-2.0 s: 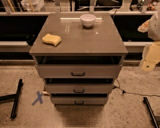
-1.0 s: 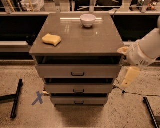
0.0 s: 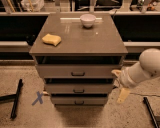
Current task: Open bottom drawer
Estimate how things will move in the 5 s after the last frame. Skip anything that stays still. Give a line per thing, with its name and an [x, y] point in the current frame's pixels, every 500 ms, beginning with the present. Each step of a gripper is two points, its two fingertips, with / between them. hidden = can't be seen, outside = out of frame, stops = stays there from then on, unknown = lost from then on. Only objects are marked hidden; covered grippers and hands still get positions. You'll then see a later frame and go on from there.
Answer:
robot gripper: [112, 72]/[119, 103] [112, 79]/[120, 109] [112, 86]/[120, 115] [109, 91]/[116, 118] [105, 96]/[112, 121] [104, 98]/[110, 122] [103, 100]/[108, 123] [101, 98]/[107, 119] [98, 96]/[104, 116] [96, 95]/[100, 114] [95, 96]/[98, 113]

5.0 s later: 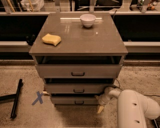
gray drawer with black handle: [79, 98] [79, 99] [79, 101] [79, 102] [79, 103] [79, 103] [79, 103] [79, 103] [79, 103] [79, 105] [79, 108]
robot gripper: [95, 96]/[98, 113] [95, 97]/[97, 108] [95, 100]/[96, 107] [95, 103]/[96, 107] [96, 104]/[96, 108] [95, 101]/[98, 113] [96, 96]/[101, 117] [96, 99]/[101, 119] [95, 103]/[98, 119] [96, 107]/[97, 117] [98, 114]/[98, 119]

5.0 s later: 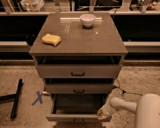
gray drawer with black handle: [79, 108] [79, 108] [79, 109] [79, 109] [79, 109] [79, 109] [79, 109] [79, 110] [78, 112] stops
robot gripper: [98, 114]/[98, 119] [97, 115]/[98, 119] [97, 115]/[98, 120] [97, 113]/[100, 123] [97, 107]/[104, 127] [97, 109]/[102, 127] [98, 114]/[99, 127] [98, 116]/[99, 125] [98, 119]/[100, 126] [98, 119]/[100, 126] [99, 119]/[101, 127]

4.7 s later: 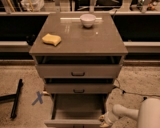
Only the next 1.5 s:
robot gripper: [98, 119]/[100, 126] [99, 118]/[101, 127] [101, 113]/[106, 127] [104, 109]/[111, 127]

